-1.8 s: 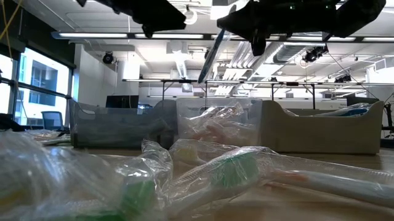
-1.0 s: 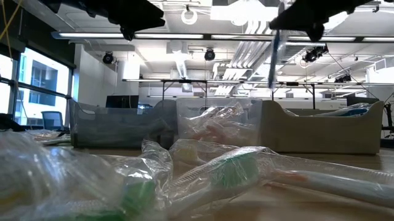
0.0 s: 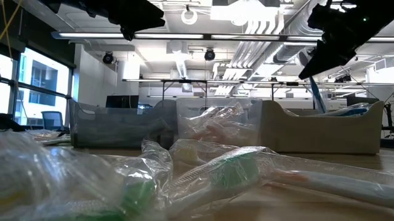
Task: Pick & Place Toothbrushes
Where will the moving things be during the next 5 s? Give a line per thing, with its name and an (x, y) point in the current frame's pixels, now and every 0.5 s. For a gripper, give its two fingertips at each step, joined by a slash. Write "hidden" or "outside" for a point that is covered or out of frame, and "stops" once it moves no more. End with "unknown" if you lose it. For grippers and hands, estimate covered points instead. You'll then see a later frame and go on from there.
wrapped blue toothbrush: (314, 87) (323, 95) (332, 104) (342, 113) stops
robot's left gripper: (165, 22)/(164, 14) (165, 23)/(164, 15) (165, 24)/(163, 16) (163, 28)/(161, 21) (162, 29)/(161, 21) (161, 12)/(156, 0) outside outside (113, 7)/outside (20, 76)/outside outside
robot's right gripper: (300, 77)/(300, 77) (299, 84)/(299, 86) (272, 31)/(269, 39) (256, 15)/(255, 20) (249, 27)/(248, 29) (248, 25)/(248, 27) (248, 25)/(248, 27) (248, 24)/(247, 25) (249, 28)/(249, 29) (250, 32)/(250, 33) (250, 32)/(250, 33)

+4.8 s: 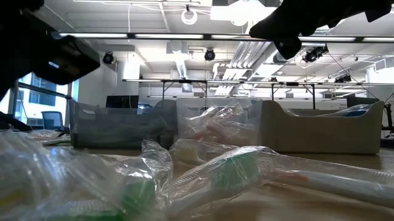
wrapped orange toothbrush: (22, 181) (28, 176) (36, 169) (18, 142) (71, 89) (149, 40) (204, 36) (220, 36) (220, 36) (216, 36) (211, 36)
wrapped orange toothbrush: (292, 175) (292, 175) (295, 173) (299, 166) stops
wrapped white toothbrush with green bristles: (200, 192) (202, 191) (212, 187) (143, 185) (123, 185) stops
wrapped green toothbrush: (114, 206) (112, 206) (110, 201) (58, 190) (46, 189) stops
robot's left gripper: outside outside outside outside (24, 52)/(18, 51) (132, 48)/(131, 47) (194, 45)/(194, 44) (215, 45)/(215, 44) (201, 72)/(201, 71) (213, 42)/(213, 41) (203, 49)/(203, 48)
robot's right gripper: (250, 32)/(250, 33) (250, 32)/(250, 33) (250, 32)/(250, 33) (250, 32)/(250, 33) (252, 29)/(252, 30) (271, 9)/(270, 11) (293, 9)/(292, 11) (283, 16)/(282, 18) (272, 25)/(271, 26) (269, 27)/(268, 29) (260, 30)/(260, 31)

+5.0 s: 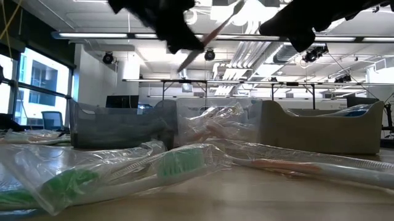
wrapped orange toothbrush: (211, 36) (207, 30) (203, 25) (203, 24) (202, 24) (202, 25) (202, 26) (207, 29) (222, 34) (237, 38) (246, 40)
robot's left gripper: (203, 49)/(203, 48) (203, 35)/(203, 34) (204, 29)/(204, 28) (204, 29)/(204, 28) (203, 32)/(203, 31) (203, 32)/(203, 31) (203, 33)/(203, 30) (203, 35)/(203, 28) (204, 35)/(203, 25) (202, 36)/(202, 27) (194, 29)/(193, 20)
robot's right gripper: (260, 30)/(260, 31) (240, 28)/(240, 29) (225, 21)/(225, 31) (217, 6)/(216, 20) outside/(199, 9) outside/(200, 0) outside (200, 3)/(200, 4) (199, 8)/(199, 9) (207, 21)/(207, 21) (248, 34)/(248, 35)

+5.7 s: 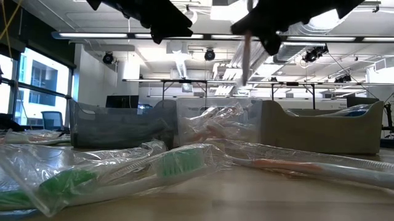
wrapped orange toothbrush: (247, 39) (225, 71) (227, 86) (228, 94) (220, 105) (217, 113) (215, 118) stops
robot's left gripper: (192, 34)/(191, 25) (191, 35)/(191, 26) (191, 35)/(190, 26) (190, 37)/(189, 28) (190, 37)/(189, 28) (189, 39)/(188, 30) (189, 38)/(188, 28) (183, 29)/(182, 18) (170, 14)/(166, 4) (166, 21)/(162, 11) (166, 21)/(162, 11)
robot's right gripper: (234, 28)/(234, 28) (209, 62)/(209, 63) (210, 73)/(210, 74) (211, 76)/(213, 81) (211, 67)/(217, 74) (218, 36)/(221, 44) (233, 18)/(232, 27) (240, 14)/(239, 17) (242, 4)/(242, 4) (247, 7)/(247, 7) (252, 33)/(252, 33)

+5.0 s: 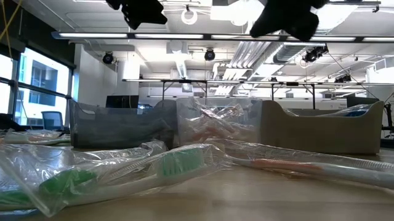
wrapped orange toothbrush: (299, 165) (299, 165) (299, 165) (299, 165) (299, 165) (299, 164) (299, 165) (300, 168) (284, 85) (253, 56) (223, 59)
robot's right gripper: (252, 33)/(252, 33) (277, 78)/(277, 78) (293, 98)/(293, 98) (305, 105)/(306, 110) (295, 113)/(299, 123) (296, 171)/(301, 172) (303, 175)/(305, 175) (316, 177)/(316, 177) (278, 81)/(278, 82) (247, 51)/(247, 52) (226, 66)/(227, 66)

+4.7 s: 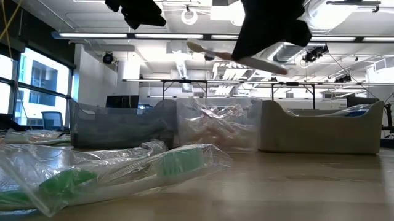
wrapped orange toothbrush: (238, 58) (214, 60) (216, 71) (219, 82) (221, 94) (220, 107) (219, 117) stops
robot's left gripper: (165, 24)/(161, 14) (165, 24)/(160, 14) (164, 24)/(160, 15) (164, 24)/(160, 15) (164, 24)/(160, 15) (162, 27)/(158, 18) (161, 28)/(156, 19) (160, 27)/(156, 17) (159, 31)/(157, 19) (161, 61)/(163, 51) (158, 83)/(164, 73)
robot's right gripper: (237, 60)/(238, 60) (215, 62)/(215, 62) (211, 60)/(211, 60) (215, 82)/(216, 82) (220, 95)/(222, 96) (215, 93)/(227, 99) (218, 67)/(221, 69) (220, 45)/(220, 46) (225, 35)/(225, 36) (228, 32)/(228, 33) (220, 50)/(220, 51)

